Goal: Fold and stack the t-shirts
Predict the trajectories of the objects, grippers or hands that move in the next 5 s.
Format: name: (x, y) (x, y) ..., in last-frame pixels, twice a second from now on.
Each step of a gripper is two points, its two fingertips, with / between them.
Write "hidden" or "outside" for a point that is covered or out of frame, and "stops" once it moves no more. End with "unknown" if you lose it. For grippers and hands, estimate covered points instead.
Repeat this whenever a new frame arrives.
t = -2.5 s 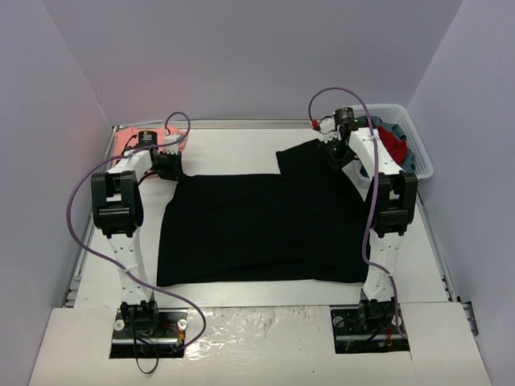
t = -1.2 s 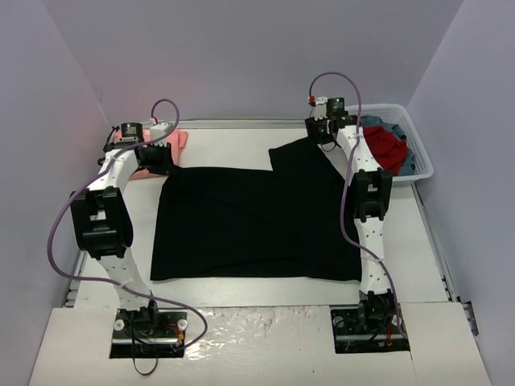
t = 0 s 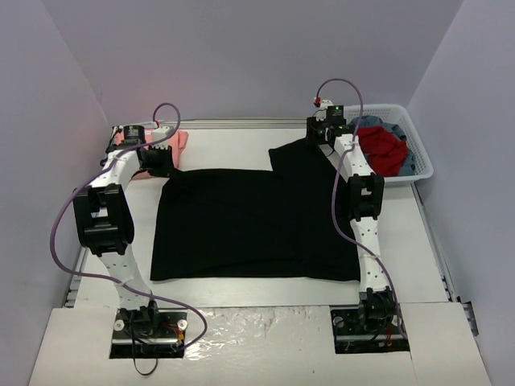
black t-shirt: (259, 220) (259, 220) (260, 219) (260, 221) (262, 225) (263, 233) (264, 238) stops
left gripper: (169, 175)/(173, 173) (170, 176)/(174, 174) (169, 174)/(173, 172) (166, 176)/(170, 174) (159, 186)/(163, 183) (156, 199)/(160, 195) (156, 212)/(160, 209) (154, 220)/(159, 217) (151, 233)/(159, 227) (153, 237)/(168, 224) (155, 231)/(170, 226)
right gripper: (308, 143)/(314, 146) (312, 142)/(316, 145) (315, 139)/(319, 141) (323, 141)/(327, 143) (342, 153)/(345, 156) (349, 173)/(353, 176) (351, 191)/(354, 193) (352, 200)/(355, 203) (346, 203)/(353, 211) (333, 204)/(344, 216) (317, 206)/(326, 216)

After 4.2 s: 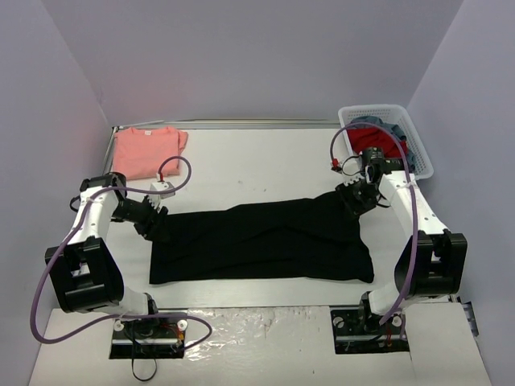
left gripper: (151, 240)/(167, 224) (154, 234)/(169, 225) (155, 229)/(170, 225) stops
right gripper: (341, 203)/(353, 216) (326, 205)/(336, 216) (315, 206)/(323, 215) (312, 204)/(320, 213) (310, 207)/(318, 215) (307, 220)/(316, 228) (300, 238)/(310, 245) (297, 247)/(306, 253) (315, 232)/(325, 238) (325, 222)/(335, 229) (326, 226)/(336, 233)

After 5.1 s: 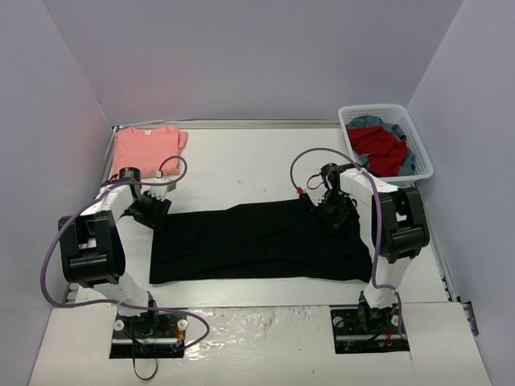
left gripper: (154, 230)/(165, 222) (154, 231)/(163, 224) (154, 228)/(163, 221) (154, 227)/(163, 220) (155, 226)/(160, 223) (155, 226)/(159, 224) (154, 223)/(158, 221) stops

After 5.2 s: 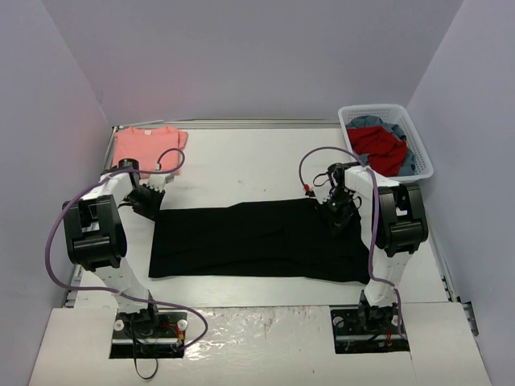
black t-shirt: (264, 240) (264, 240) (262, 239) (262, 239) (262, 238) (259, 219) (253, 212) (245, 211) (240, 210) stops
left gripper: (153, 220)/(157, 218) (151, 216)/(155, 214) (150, 209)/(153, 207) (149, 210)/(153, 208) (137, 202)/(145, 201) (132, 202)/(140, 200) (136, 206)/(145, 203) (143, 211)/(154, 208) (155, 218)/(165, 214) (173, 226)/(182, 222) (182, 230)/(189, 226)
right gripper: (333, 235)/(338, 236) (333, 235)/(338, 236) (333, 235)/(338, 236) (333, 235)/(338, 235) (332, 233)/(337, 234) (325, 188)/(330, 188) (311, 169)/(316, 169) (296, 163)/(301, 163) (292, 163)/(298, 164) (310, 179)/(317, 179) (315, 189)/(321, 189)

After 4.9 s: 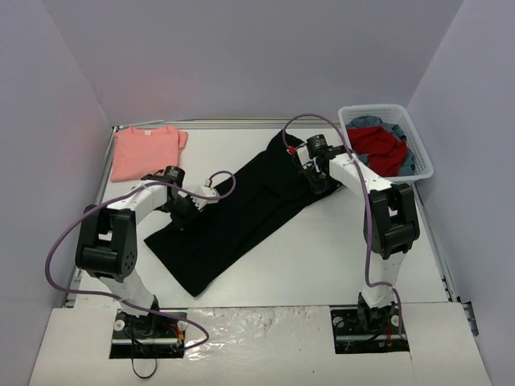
black t-shirt: (240, 210) (242, 210) (248, 215) (258, 215) (261, 215) stops
left gripper: (180, 229)/(188, 225) (188, 232)/(193, 229) (204, 243)/(209, 240) (224, 247)/(230, 245) (241, 251)/(247, 249) (247, 249)/(255, 246) (226, 223)/(238, 220) (195, 213)/(208, 209) (179, 208)/(193, 201) (173, 206)/(187, 199) (173, 208)/(188, 200)
right gripper: (315, 191)/(322, 191) (315, 183)/(320, 183) (308, 171)/(312, 171) (299, 161)/(304, 161) (290, 160)/(296, 160) (286, 160)/(292, 160) (294, 157)/(302, 158) (302, 187)/(310, 189) (282, 211)/(291, 212) (275, 221)/(282, 223) (274, 222)/(282, 224)

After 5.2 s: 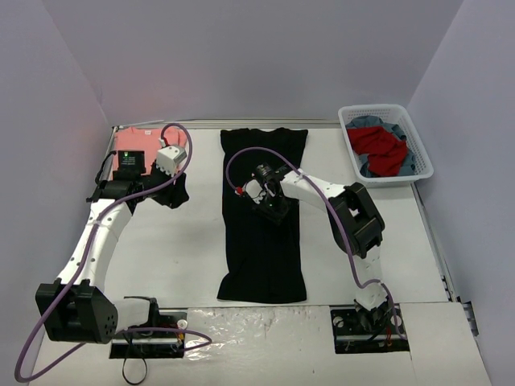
right gripper: (274, 223)/(282, 224) (278, 219)/(282, 220) (279, 216)/(284, 217) (281, 216)/(286, 216) (280, 220)/(285, 221) (279, 224)/(284, 225) (280, 223)/(285, 224) (279, 224)/(283, 225) (275, 224)/(280, 225) (268, 228)/(273, 229) (264, 232)/(273, 233)

